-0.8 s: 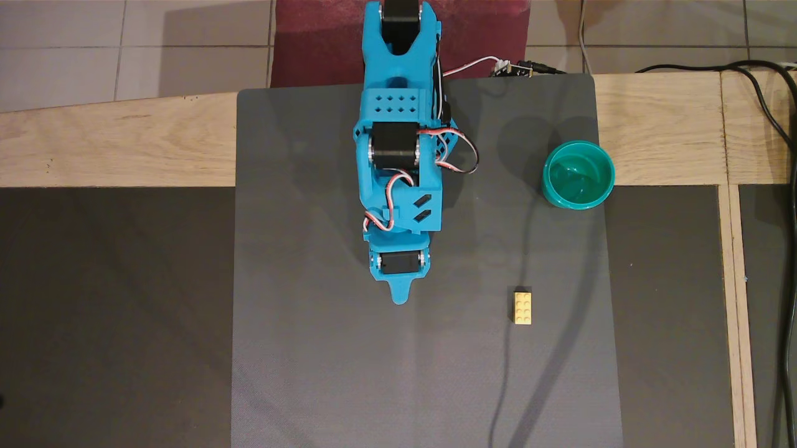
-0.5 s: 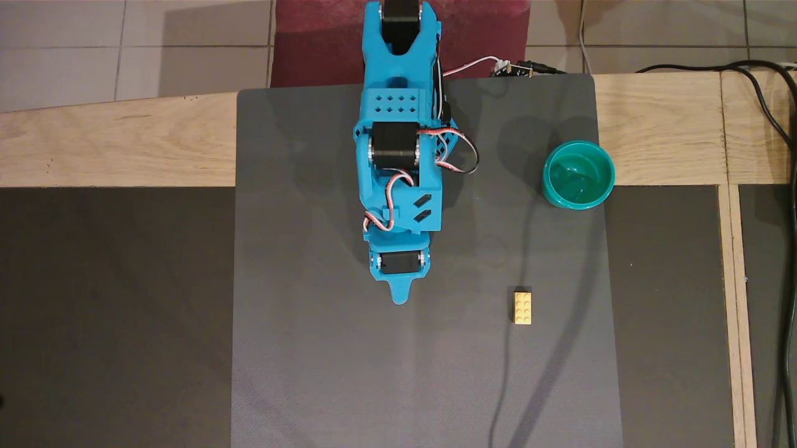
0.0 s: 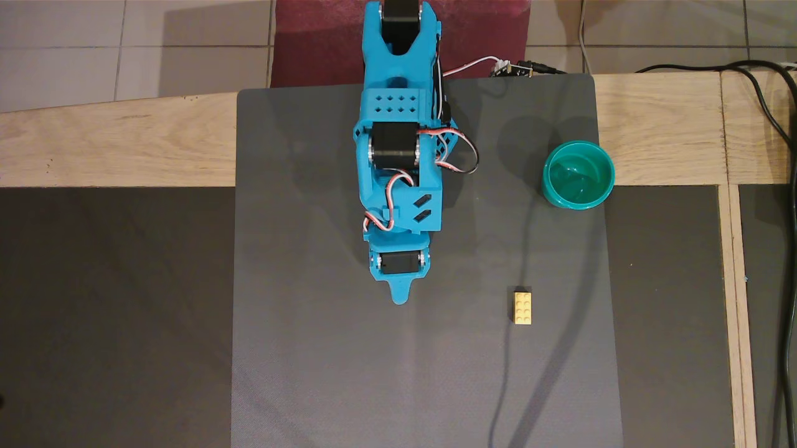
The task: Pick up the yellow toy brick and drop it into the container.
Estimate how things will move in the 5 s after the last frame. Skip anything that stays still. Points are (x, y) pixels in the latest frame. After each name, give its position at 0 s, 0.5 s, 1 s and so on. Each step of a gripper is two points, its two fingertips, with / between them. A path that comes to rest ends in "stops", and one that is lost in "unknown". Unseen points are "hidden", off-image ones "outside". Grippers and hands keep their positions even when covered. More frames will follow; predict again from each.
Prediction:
blue robot gripper: (400, 302)/(400, 299) (400, 302)/(400, 299) (425, 299)/(423, 297) (466, 292)/(461, 290) (511, 284)/(504, 284) (534, 288)/(526, 288) (537, 296)/(518, 296) (540, 303)/(508, 301) (533, 308)/(502, 305) (532, 308)/(511, 307) (532, 307)/(513, 307)

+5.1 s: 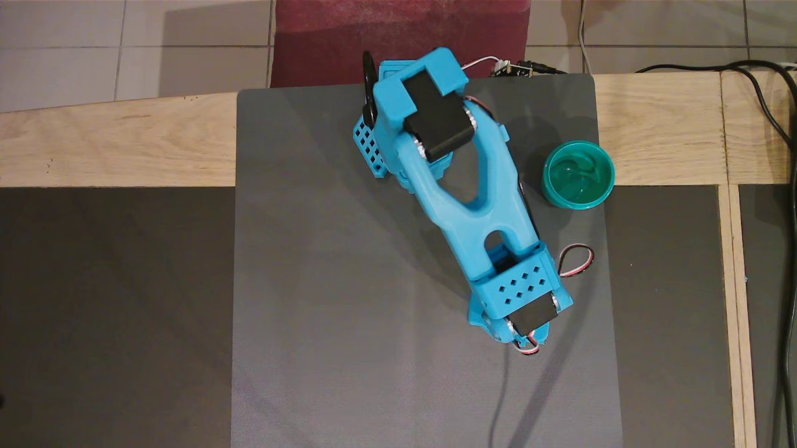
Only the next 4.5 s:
blue robot gripper: (532, 307)/(513, 307) (550, 258)/(536, 263) (569, 208)/(559, 219) (588, 158)/(582, 174) (583, 157)/(577, 173) (582, 153)/(575, 174) (541, 205)/(533, 219) (471, 295)/(463, 291) (408, 290)/(407, 285) (386, 316)/(386, 311)

